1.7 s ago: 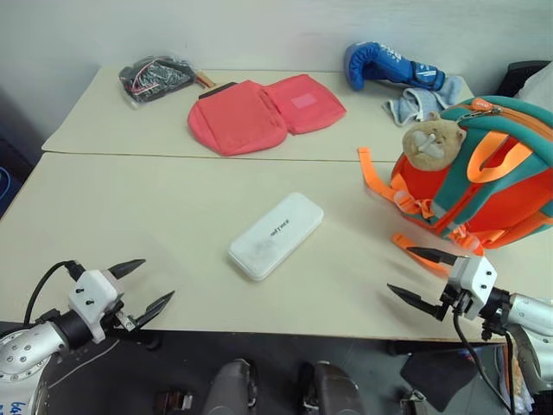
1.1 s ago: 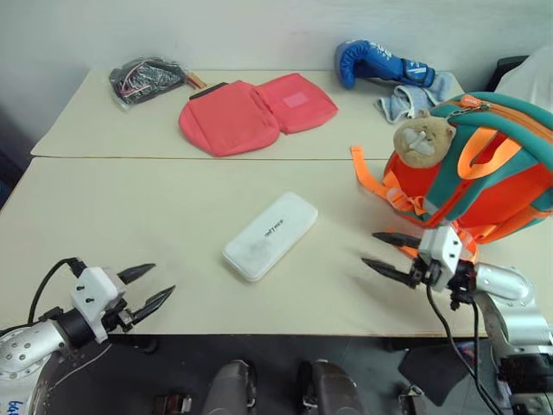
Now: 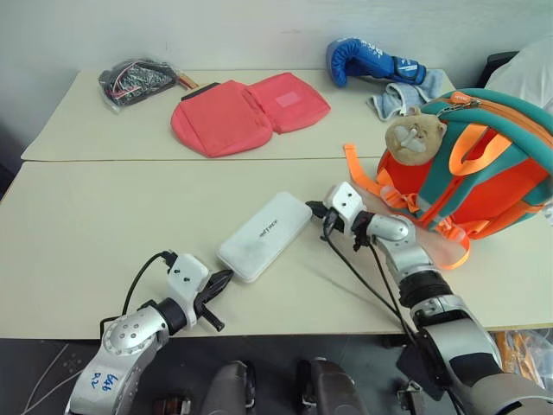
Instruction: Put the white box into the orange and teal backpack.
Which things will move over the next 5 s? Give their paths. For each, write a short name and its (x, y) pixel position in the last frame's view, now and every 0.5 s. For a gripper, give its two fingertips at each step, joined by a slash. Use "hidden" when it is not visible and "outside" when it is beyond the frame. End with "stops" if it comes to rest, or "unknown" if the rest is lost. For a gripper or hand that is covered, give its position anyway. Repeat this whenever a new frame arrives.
white box: (264, 237) (260, 247) (255, 257) (254, 265) (269, 266) (276, 268) (274, 267) (271, 266) (272, 263) (268, 237) (262, 212)
orange and teal backpack: (471, 165) (472, 165) (473, 166) (473, 166) (477, 169) (480, 170) (482, 171) (483, 172) (486, 173) (483, 172) (479, 170)
beige plush zipper charm: (415, 138) (416, 139) (417, 139) (417, 139) (422, 141) (426, 143) (427, 143) (430, 143) (434, 145) (430, 144) (426, 142)
left gripper: (232, 271)/(233, 273) (218, 271)/(219, 274) (204, 271)/(205, 274) (196, 270)/(196, 273) (211, 271)/(212, 275) (190, 272)/(202, 280) (195, 265)/(205, 276) (233, 255)/(229, 267) (256, 257)/(249, 265) (252, 240)/(247, 246) (243, 221)/(239, 225)
right gripper: (306, 202)/(305, 205) (311, 220)/(311, 222) (317, 237)/(317, 239) (320, 254)/(320, 257) (342, 274)/(342, 276) (369, 279)/(369, 282) (360, 276)/(360, 279) (333, 273)/(333, 276) (327, 270)/(327, 274) (413, 266)/(389, 275) (489, 247)/(442, 261)

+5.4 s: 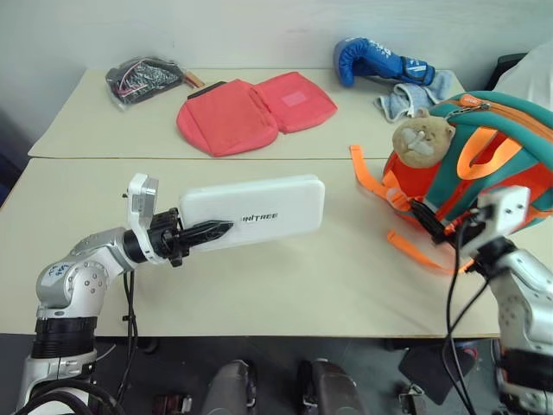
white box: (252, 212) (206, 195) (186, 170) (268, 159) (301, 175) hidden hidden hidden hidden hidden hidden
orange and teal backpack: (475, 168) (437, 164) (370, 197) (385, 197) (390, 201) (384, 197) (383, 196) (378, 195) (372, 195) (375, 194) (380, 190)
beige plush zipper charm: (423, 141) (370, 133) (305, 198) (326, 201) (324, 204) (316, 201) (322, 199) (301, 186) (251, 159) (260, 193) (266, 201)
left gripper: (233, 224)/(229, 225) (196, 207)/(192, 209) (175, 186)/(173, 189) (251, 179)/(246, 177) (302, 192)/(300, 175) (331, 183)/(331, 162) (272, 221)/(276, 178) (296, 207)/(295, 168) (248, 166)/(245, 157) (229, 217)/(220, 197) (184, 267)/(169, 233)
right gripper: (452, 186)/(410, 200) (374, 182)/(353, 187) (328, 251)/(327, 257) (350, 248)/(348, 253) (351, 250)/(349, 255) (344, 245)/(342, 250) (341, 239)/(339, 244) (342, 237)/(340, 242) (352, 239)/(349, 244) (381, 230)/(368, 248) (423, 229)/(401, 268)

